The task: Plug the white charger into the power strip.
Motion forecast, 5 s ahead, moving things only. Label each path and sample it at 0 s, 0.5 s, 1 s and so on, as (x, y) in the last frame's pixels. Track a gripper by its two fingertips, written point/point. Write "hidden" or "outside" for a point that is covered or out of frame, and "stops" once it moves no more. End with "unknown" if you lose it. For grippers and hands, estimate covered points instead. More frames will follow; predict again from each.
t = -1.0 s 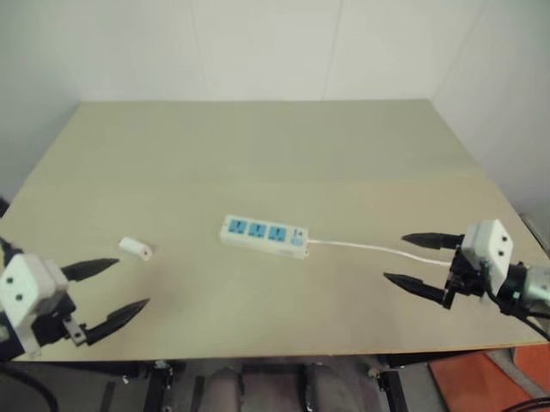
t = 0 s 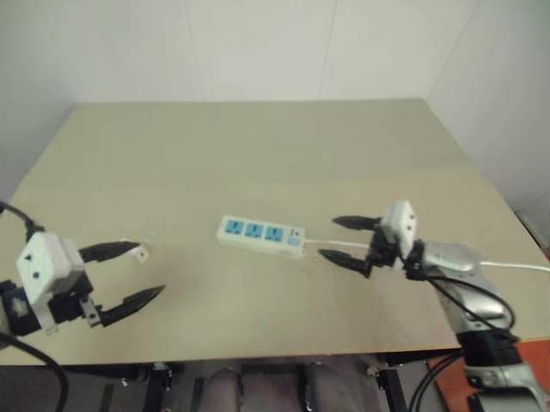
white power strip with blue sockets: (261, 237) (260, 237) (257, 237) (254, 238) (249, 236) (250, 266) (245, 275) (242, 276) (242, 271) stops
white charger: (132, 251) (130, 252) (127, 254) (124, 256) (119, 258) (121, 257) (119, 258) (119, 257) (118, 254) (119, 253) hidden
left gripper: (141, 244)/(166, 286) (147, 242)/(171, 284) (153, 243)/(176, 285) (154, 242)/(176, 284) (154, 242)/(176, 285) (147, 242)/(165, 286) (118, 226)/(113, 271) (113, 232)/(82, 270) (123, 243)/(100, 276) (134, 248)/(110, 278) (137, 253)/(129, 264)
right gripper: (332, 220)/(318, 251) (299, 225)/(289, 255) (292, 225)/(282, 254) (289, 227)/(277, 257) (284, 227)/(273, 255) (285, 250)/(280, 283) (282, 257)/(277, 292) (280, 258)/(275, 294) stops

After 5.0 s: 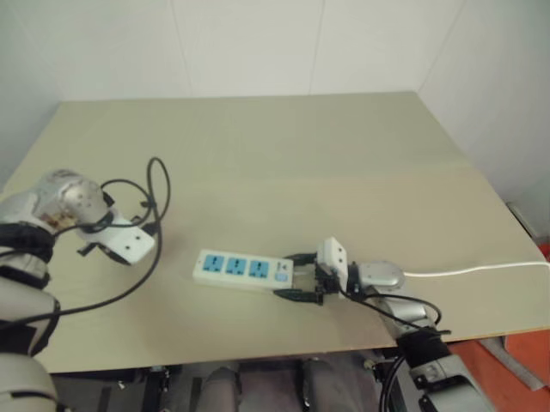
white charger: hidden (182, 225) (255, 221) (256, 235) (256, 249) (256, 262) (252, 265) (247, 269) (246, 270) (249, 269) (251, 269)
left gripper: (137, 253)/(129, 264) (198, 222)/(190, 238) (266, 206)/(270, 223) (266, 222)/(269, 238) (267, 238)/(269, 253) (267, 251)/(267, 266) (263, 254)/(263, 269) (258, 257)/(258, 273) (257, 259)/(257, 274) (257, 256)/(256, 278) (252, 248)/(249, 285)

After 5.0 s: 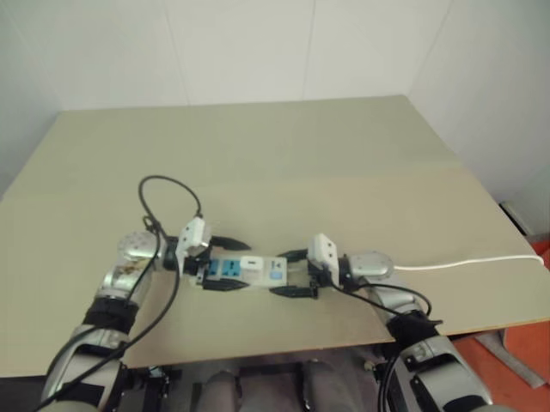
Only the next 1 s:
left gripper: (252, 248)/(249, 285) (232, 233)/(229, 273) (154, 239)/(153, 284)
right gripper: (276, 256)/(268, 290) (285, 250)/(283, 285) (376, 239)/(365, 277)

